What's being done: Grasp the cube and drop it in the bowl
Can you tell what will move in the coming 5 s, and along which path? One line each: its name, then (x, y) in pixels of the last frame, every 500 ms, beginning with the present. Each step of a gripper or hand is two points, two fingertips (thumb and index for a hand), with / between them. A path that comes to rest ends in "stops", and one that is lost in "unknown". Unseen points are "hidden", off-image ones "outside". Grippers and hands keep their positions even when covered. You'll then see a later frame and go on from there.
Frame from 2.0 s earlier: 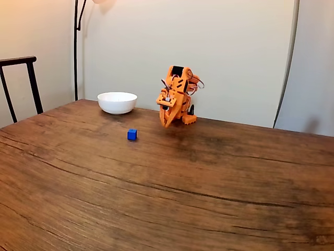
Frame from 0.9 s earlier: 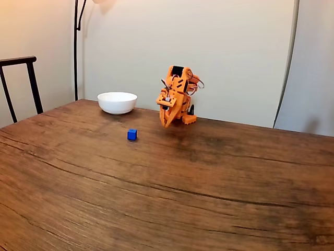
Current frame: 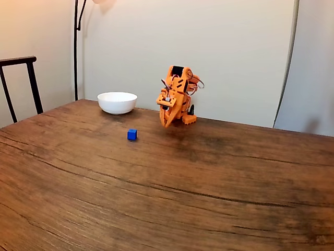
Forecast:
gripper: (164, 124)/(164, 124) (164, 124)/(164, 124) (164, 124)/(164, 124) (162, 122)/(162, 122) (159, 100)/(159, 100) (149, 74)/(149, 74) (129, 77)/(129, 77) (123, 88)/(123, 88) (128, 98)/(128, 99) (134, 110)/(131, 111) (136, 121)/(131, 118)

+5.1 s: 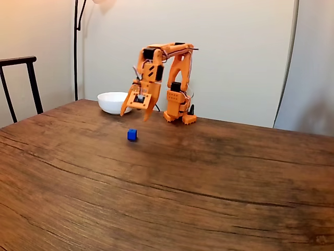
blue cube: (132, 134) (132, 134) (132, 134) (132, 134) (132, 134) (133, 135) (134, 127) (136, 116) (137, 88) (136, 77) (131, 78)
gripper: (134, 123)/(130, 120) (132, 133)/(130, 128) (130, 138)/(128, 133) (131, 144)/(130, 138) (129, 145)/(128, 141) (128, 145)/(128, 143) (128, 144)/(128, 142) (131, 121)/(130, 120) (129, 88)/(129, 89) (125, 73)/(127, 75) (120, 64)/(123, 67)

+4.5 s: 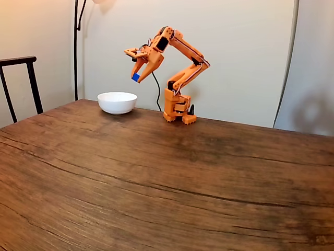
blue cube: (136, 77) (131, 78) (127, 79) (122, 81) (114, 96) hidden hidden hidden hidden hidden hidden
human hand: outside outside (333, 98)/(330, 104) (332, 100)/(327, 104) (328, 99)/(322, 99) outside outside outside outside outside outside
gripper: (125, 73)/(127, 75) (120, 64)/(123, 67) (115, 68)/(118, 71) (113, 73)/(116, 76) (103, 83)/(109, 86) (106, 82)/(109, 84) (116, 76)/(116, 76) (128, 75)/(128, 75) (156, 74)/(156, 74) (173, 86)/(173, 86) (171, 111)/(171, 111)

